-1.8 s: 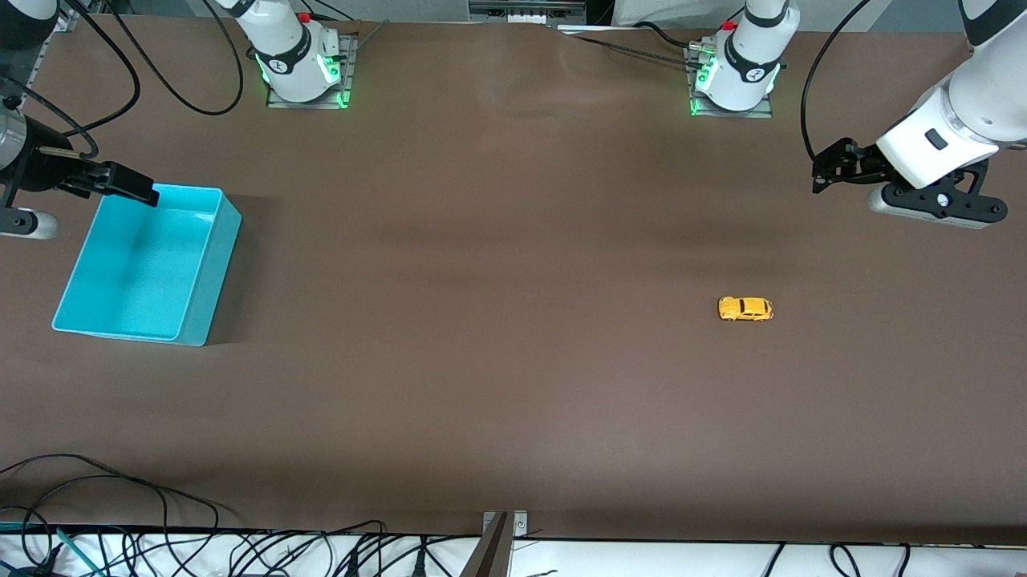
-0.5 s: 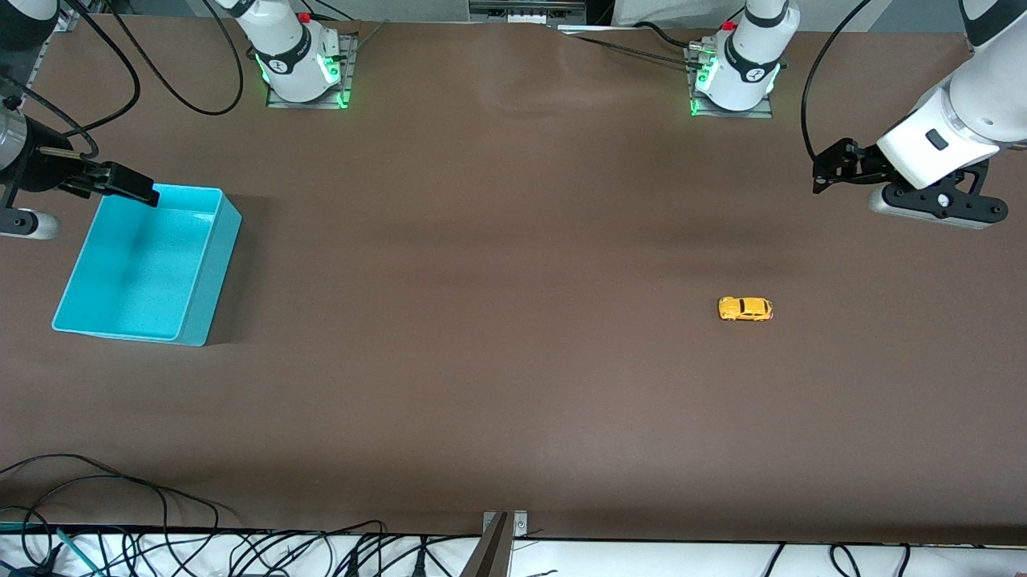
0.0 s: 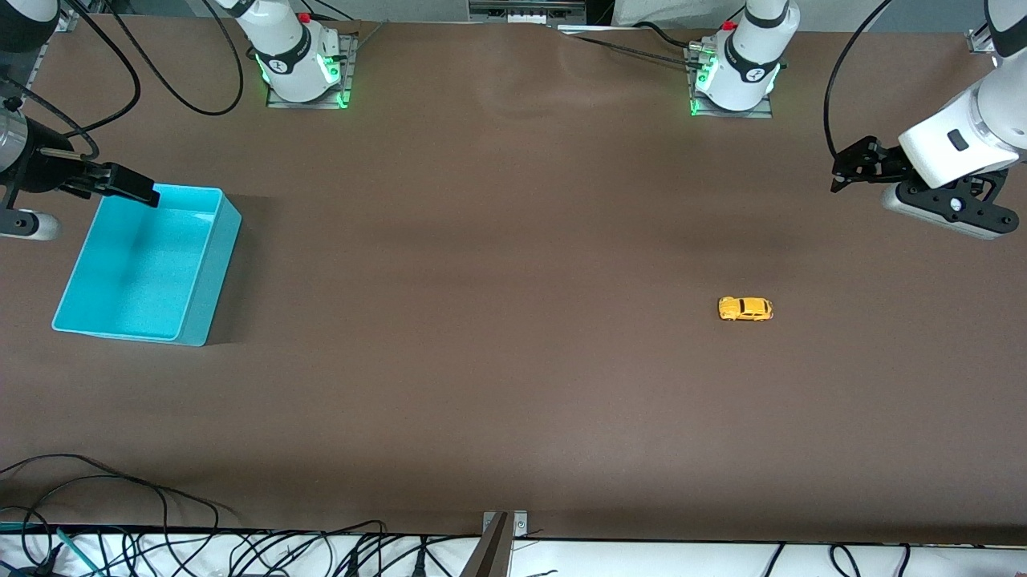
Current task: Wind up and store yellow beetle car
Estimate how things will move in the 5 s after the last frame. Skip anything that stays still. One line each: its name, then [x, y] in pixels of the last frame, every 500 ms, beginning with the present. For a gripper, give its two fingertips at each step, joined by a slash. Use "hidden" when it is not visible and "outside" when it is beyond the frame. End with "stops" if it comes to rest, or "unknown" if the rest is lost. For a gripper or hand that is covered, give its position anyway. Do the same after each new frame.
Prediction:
yellow beetle toy car: [745, 308] [745, 308] [745, 308] [745, 308] [745, 308] [745, 308] [745, 308] [745, 308] [749, 308] [768, 308] [812, 309]
robot's left gripper: [835, 186]/[897, 205] [842, 200]/[893, 236] [819, 239]/[853, 286] [780, 265]/[801, 310] [758, 277]/[770, 320] [744, 282]/[751, 322] [741, 286]/[746, 326] [742, 298]/[745, 317] [743, 298]/[745, 317] [763, 299]/[766, 318] [810, 300]/[813, 319]

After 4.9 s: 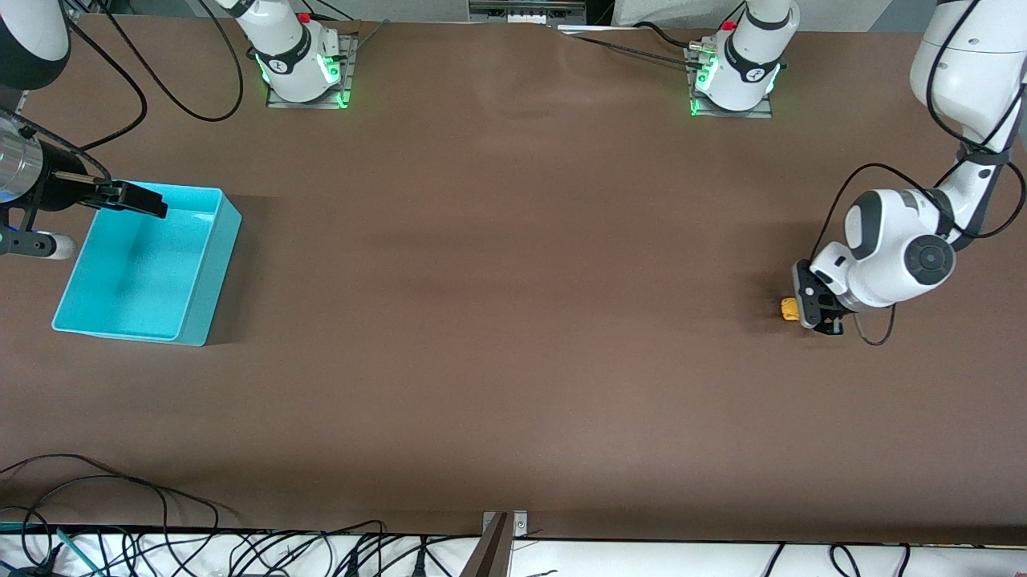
yellow beetle toy car: [809, 309] [833, 309] [808, 308] [783, 306] [758, 305] [543, 302] [294, 306] [254, 314] stops
robot's left gripper: [805, 300]/[808, 319] [830, 301]/[832, 320] [840, 302]/[843, 321] [841, 301]/[844, 323] [841, 291]/[845, 332] [854, 278]/[865, 321] [866, 269]/[886, 313] [857, 266]/[885, 309] [812, 258]/[853, 293] [812, 220]/[865, 251] [826, 197]/[883, 221]
robot's right gripper: [102, 203]/[161, 211] [98, 203]/[157, 211] [95, 206]/[153, 214] [74, 199]/[133, 210] [78, 199]/[137, 210] [78, 199]/[137, 210] [78, 199]/[137, 210] [86, 208]/[146, 210] [139, 259]/[188, 232] [195, 295]/[223, 254] [234, 310]/[247, 269]

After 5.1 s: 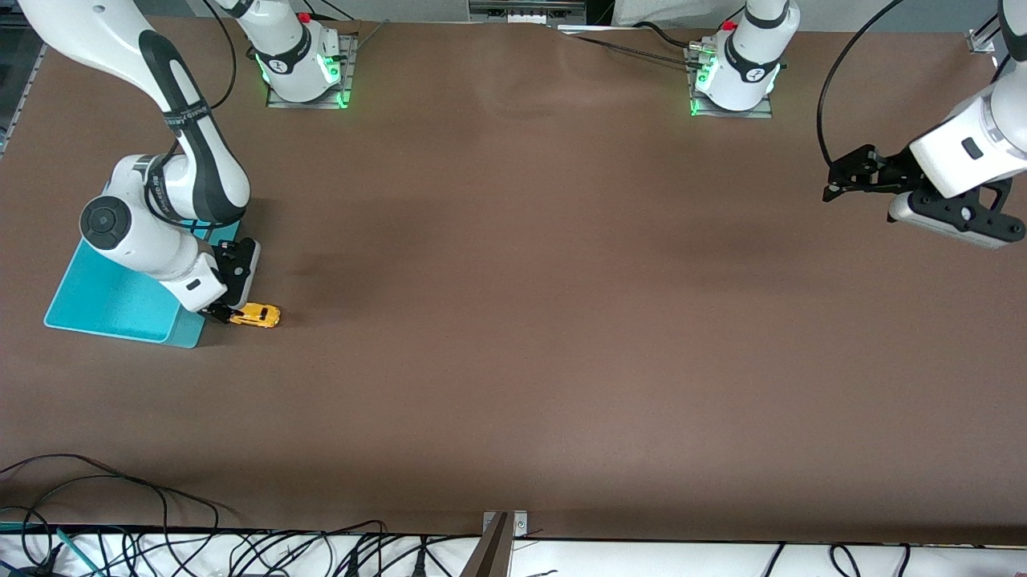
yellow beetle toy car: [252, 314] [252, 314] [254, 313] [223, 315] [161, 281] [148, 271] [153, 267] stops
robot's right gripper: [237, 313]/[249, 272] [240, 328]/[251, 289] [246, 322]/[252, 302] [215, 327]/[221, 307] [143, 290]/[153, 268] [138, 279]/[147, 259] [144, 276]/[153, 258] [147, 271]/[156, 254] [147, 275]/[160, 251] [121, 288]/[147, 251] [68, 265]/[110, 232]

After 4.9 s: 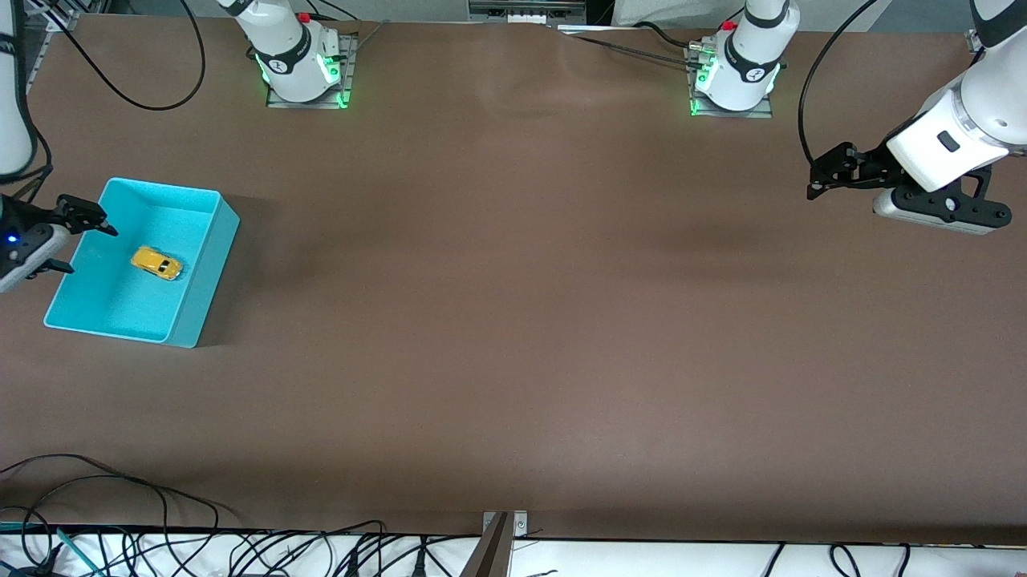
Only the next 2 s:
robot's right gripper: [74, 267]/[113, 233] [63, 237]/[118, 221] [60, 209]/[121, 209] [48, 188]/[112, 191] [58, 176]/[122, 180]

